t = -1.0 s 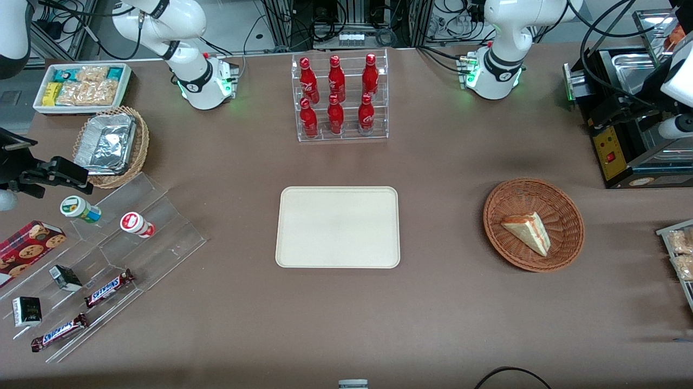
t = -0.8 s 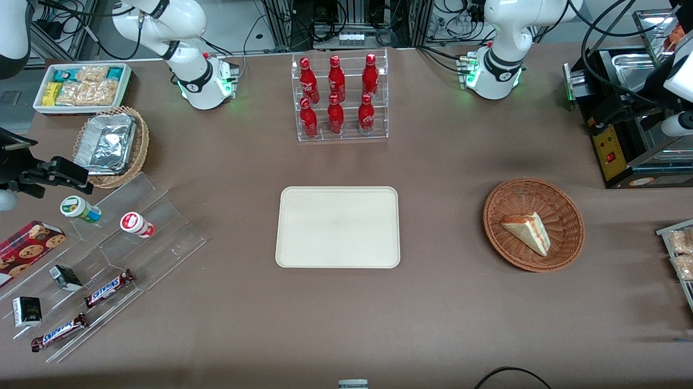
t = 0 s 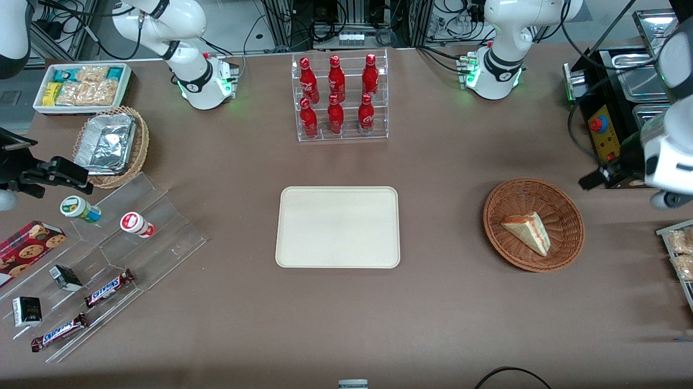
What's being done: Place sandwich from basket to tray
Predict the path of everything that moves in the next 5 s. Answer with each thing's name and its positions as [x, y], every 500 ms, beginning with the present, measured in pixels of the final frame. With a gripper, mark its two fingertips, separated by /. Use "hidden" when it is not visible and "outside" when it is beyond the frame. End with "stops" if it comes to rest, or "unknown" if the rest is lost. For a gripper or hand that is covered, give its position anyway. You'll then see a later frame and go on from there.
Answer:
triangular sandwich: [528, 232] [528, 232] [528, 232] [528, 230] [528, 225] [528, 219] [519, 212] [462, 212] [394, 215] [373, 223] [369, 225]
gripper: [584, 186]/[618, 166] [559, 223]/[581, 198] [537, 228]/[552, 204] [530, 230]/[544, 207] [524, 237]/[537, 215] [524, 231]/[529, 222] [518, 201]/[524, 196] [453, 194]/[460, 190] [386, 197]/[391, 196] [371, 209]/[376, 209] [367, 215]/[375, 214]

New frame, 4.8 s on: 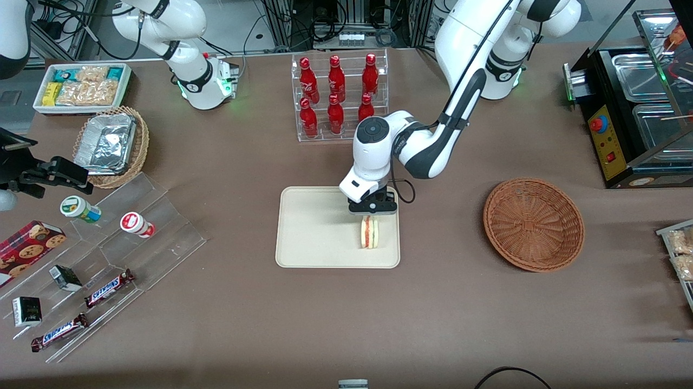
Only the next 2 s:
gripper: [369, 214]/[373, 214] [360, 216]/[383, 215] [369, 200]/[402, 193] [426, 187]/[460, 171] [515, 156]/[554, 141]

